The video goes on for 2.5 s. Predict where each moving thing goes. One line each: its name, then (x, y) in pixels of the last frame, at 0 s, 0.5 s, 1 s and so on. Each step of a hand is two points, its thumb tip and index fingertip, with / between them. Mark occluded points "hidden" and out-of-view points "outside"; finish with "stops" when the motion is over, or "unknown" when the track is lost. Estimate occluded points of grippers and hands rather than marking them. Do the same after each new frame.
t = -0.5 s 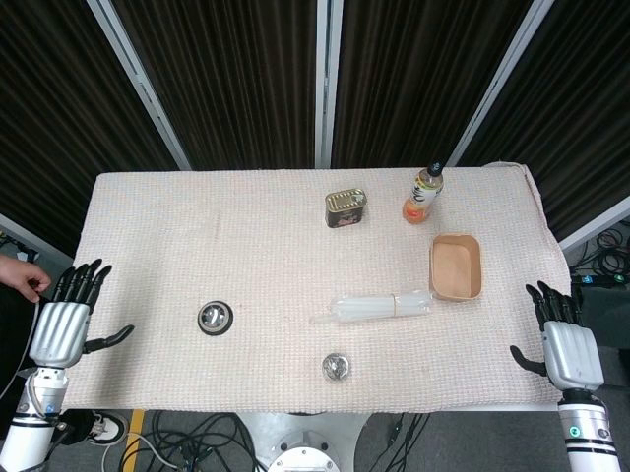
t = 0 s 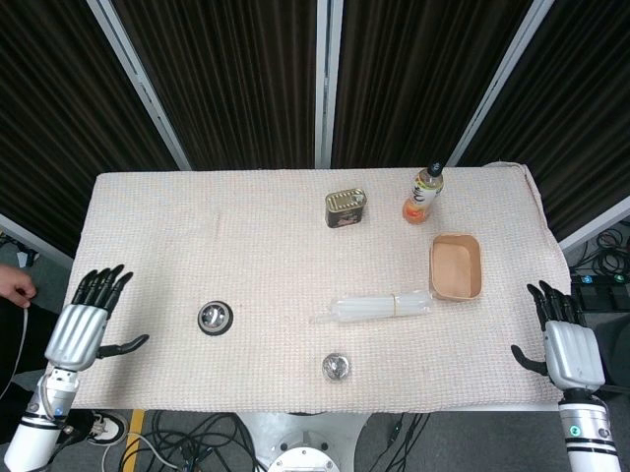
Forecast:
left robot hand: (148, 336)/(132, 273) (212, 372)/(216, 311) (233, 376)/(240, 319) (228, 371)/(229, 318) (230, 370)/(235, 315) (224, 356)/(227, 297)
human hand: (28, 305)/(27, 296) (5, 331)/(8, 325) outside outside outside outside

